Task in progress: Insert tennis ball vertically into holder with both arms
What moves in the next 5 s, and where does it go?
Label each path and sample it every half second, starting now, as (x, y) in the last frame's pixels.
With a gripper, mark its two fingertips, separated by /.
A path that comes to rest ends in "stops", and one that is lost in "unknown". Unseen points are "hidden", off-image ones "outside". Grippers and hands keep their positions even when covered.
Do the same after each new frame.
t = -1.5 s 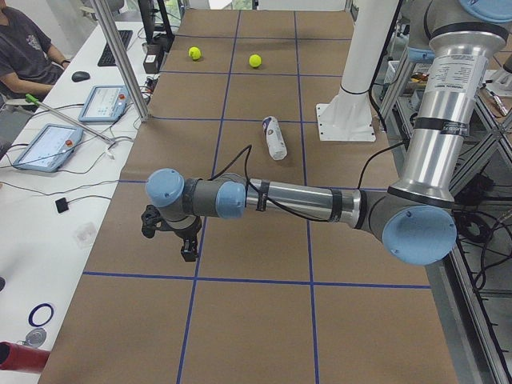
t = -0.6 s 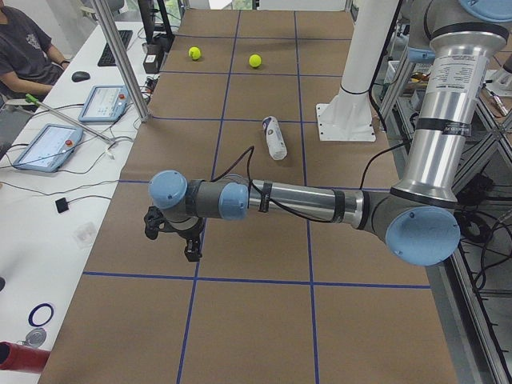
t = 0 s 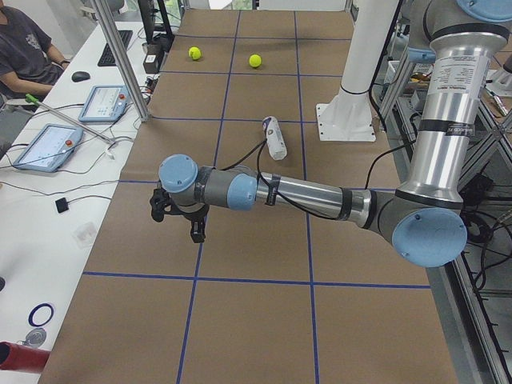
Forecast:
robot's left gripper: (202, 237)/(203, 209) (200, 227)/(204, 201) (196, 204)/(208, 183) (204, 163)/(221, 149) (227, 126)/(244, 117) (239, 110)/(257, 105) (250, 105)/(268, 100) (254, 110)/(272, 107) (255, 114)/(273, 111) (259, 119)/(277, 117) (258, 120)/(276, 118)
robot's right gripper: (259, 8)/(258, 1) (259, 9)/(258, 2) (259, 11)/(258, 4) (259, 11)/(258, 5) (259, 12)/(257, 6) (260, 14)/(258, 8) (260, 15)/(257, 9) (258, 17)/(255, 11) stops

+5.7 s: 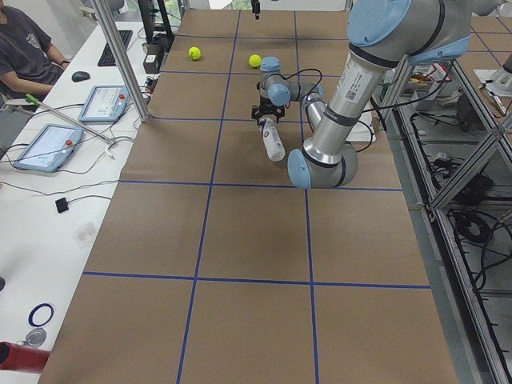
clear tennis ball can: (272, 139) (273, 139) (274, 139) (273, 139) (271, 139) (269, 138) (265, 121) (259, 100) (247, 88) (249, 90) (251, 92)
robot's left gripper: (259, 125)/(277, 124) (262, 125)/(279, 123) (262, 126)/(279, 124) (261, 127)/(278, 124) (260, 128)/(277, 125) (258, 128)/(273, 126) (254, 107)/(268, 106) (246, 72)/(260, 70) (237, 66)/(252, 63) (236, 73)/(251, 69) (242, 75)/(257, 70)
robot's right gripper: (258, 20)/(255, 14) (259, 21)/(256, 15) (259, 21)/(256, 15) (259, 21)/(256, 15) (259, 21)/(256, 15) (259, 22)/(256, 16) (257, 22)/(254, 16) (255, 22)/(252, 17) (254, 24)/(250, 19) (253, 35)/(252, 30) (255, 47)/(254, 41)

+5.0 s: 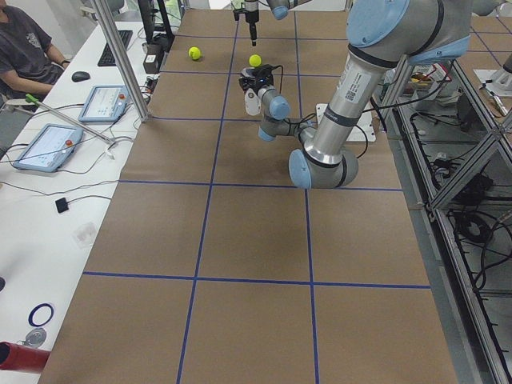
yellow tennis ball: (255, 61) (255, 61) (255, 61) (255, 61) (247, 58) (239, 54) (238, 55) (243, 59) (248, 64) (253, 69) (257, 79)
robot's left gripper: (242, 74)/(257, 70) (243, 75)/(258, 70) (243, 75)/(258, 70) (244, 74)/(258, 70) (245, 75)/(260, 71) (248, 79)/(262, 74) stops
robot's right gripper: (255, 46)/(254, 40) (256, 59)/(254, 51) (255, 65)/(254, 57) (256, 65)/(255, 60) (248, 61)/(247, 56) (235, 59)/(236, 54) (234, 56)/(236, 53) (238, 60)/(242, 57) (244, 67)/(248, 64) (250, 73)/(254, 70) (253, 75)/(257, 70)

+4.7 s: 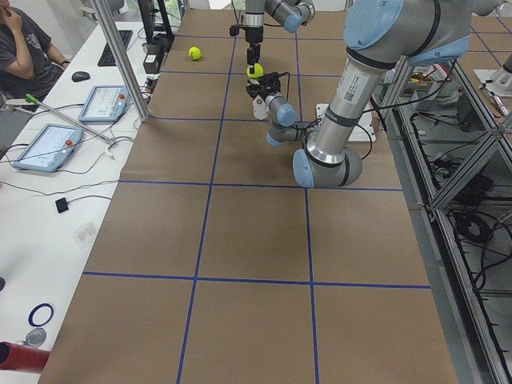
yellow tennis ball: (255, 71) (258, 84) (260, 97) (262, 110) stops
robot's right gripper: (252, 75)/(256, 72) (253, 75)/(257, 70) (250, 69)/(255, 64) (234, 55)/(239, 50) (214, 48)/(218, 40) (202, 48)/(205, 39) (193, 51)/(198, 42) (193, 55)/(198, 46) (192, 56)/(198, 47) stops

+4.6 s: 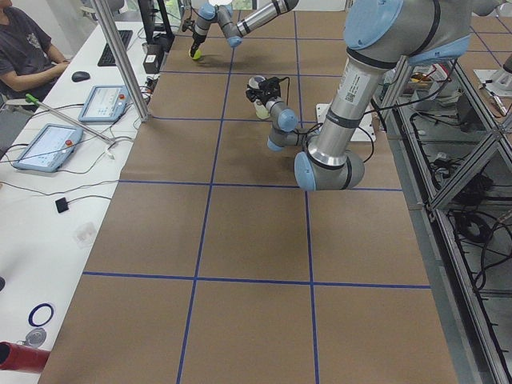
yellow tennis ball: (194, 54) (204, 49) (214, 44) (226, 42) (244, 49) (250, 57) (256, 66) (260, 76) (261, 86) (263, 97) (264, 101)
robot's left gripper: (249, 86)/(265, 80) (249, 86)/(265, 80) (250, 85)/(266, 79) (254, 84)/(270, 78) (256, 83)/(272, 77) (256, 83)/(272, 77) (256, 83)/(272, 77) (256, 82)/(272, 76) (256, 82)/(272, 76) (256, 80)/(272, 74) (253, 78)/(270, 71)
robot's right gripper: (193, 57)/(197, 49) (190, 54)/(194, 48) (199, 43)/(205, 39) (221, 44)/(228, 42) (240, 51)/(247, 49) (253, 61)/(260, 60) (255, 70)/(262, 68) (255, 72)/(262, 69) (256, 72)/(265, 68) (249, 64)/(259, 61) (241, 57)/(250, 53)

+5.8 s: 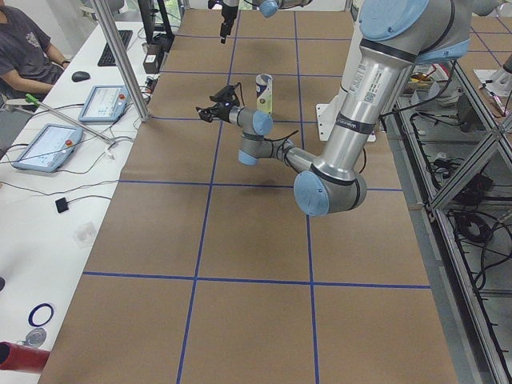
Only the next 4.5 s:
robot's left gripper: (200, 108)/(214, 97) (164, 140)/(176, 129) (151, 167)/(159, 153) (155, 198)/(162, 175) (159, 243)/(169, 218) (187, 250)/(191, 223) (209, 256)/(210, 228) (219, 264)/(220, 237) (216, 280)/(221, 253) (217, 287)/(222, 259)
robot's right gripper: (224, 45)/(230, 37) (217, 32)/(220, 22) (222, 22)/(224, 13) (232, 11)/(233, 5) (241, 11)/(241, 5) stops

